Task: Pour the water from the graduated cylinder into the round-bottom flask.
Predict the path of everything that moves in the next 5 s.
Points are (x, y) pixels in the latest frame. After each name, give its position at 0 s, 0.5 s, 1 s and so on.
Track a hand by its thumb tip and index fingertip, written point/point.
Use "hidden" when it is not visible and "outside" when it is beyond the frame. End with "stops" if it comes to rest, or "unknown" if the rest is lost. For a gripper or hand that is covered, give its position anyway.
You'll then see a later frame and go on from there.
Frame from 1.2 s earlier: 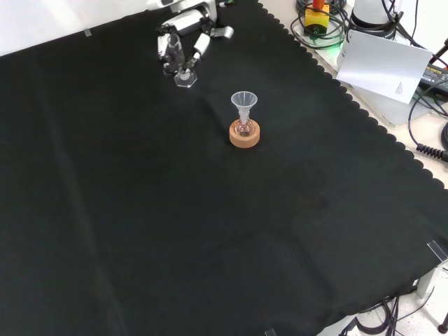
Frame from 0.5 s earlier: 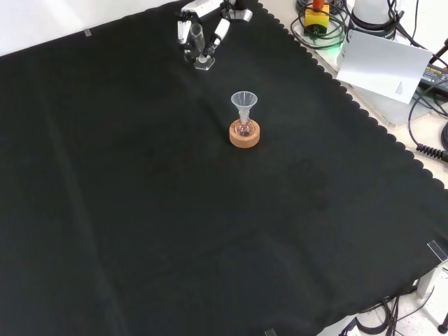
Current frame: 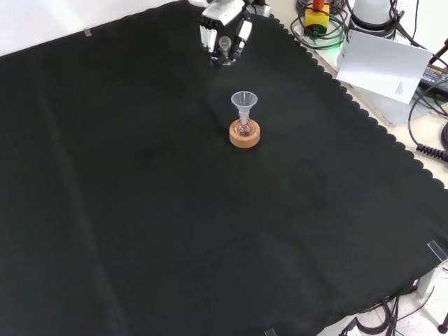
clear graduated cylinder: (225, 52) (230, 56) (235, 60) (239, 64) (238, 65) stops
white five-fingered robot hand: (232, 60)/(217, 57) (237, 63)/(222, 63) (242, 66)/(227, 68) (246, 69)/(232, 73) stops

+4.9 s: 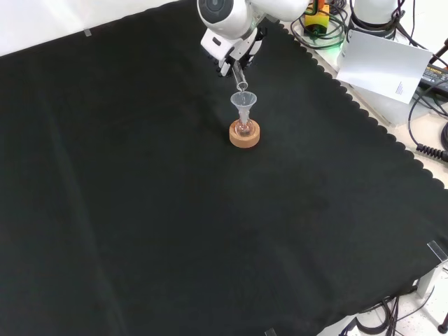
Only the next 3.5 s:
clear graduated cylinder: (237, 69) (237, 68) (237, 68) (238, 68) (240, 70) (243, 74) (240, 65) (235, 52)
white five-fingered robot hand: (244, 66)/(230, 74) (244, 66)/(229, 72) (244, 65)/(230, 72) (245, 65)/(230, 71) (247, 67)/(233, 74) (249, 70)/(235, 77) (247, 64)/(232, 69) (243, 55)/(227, 58)

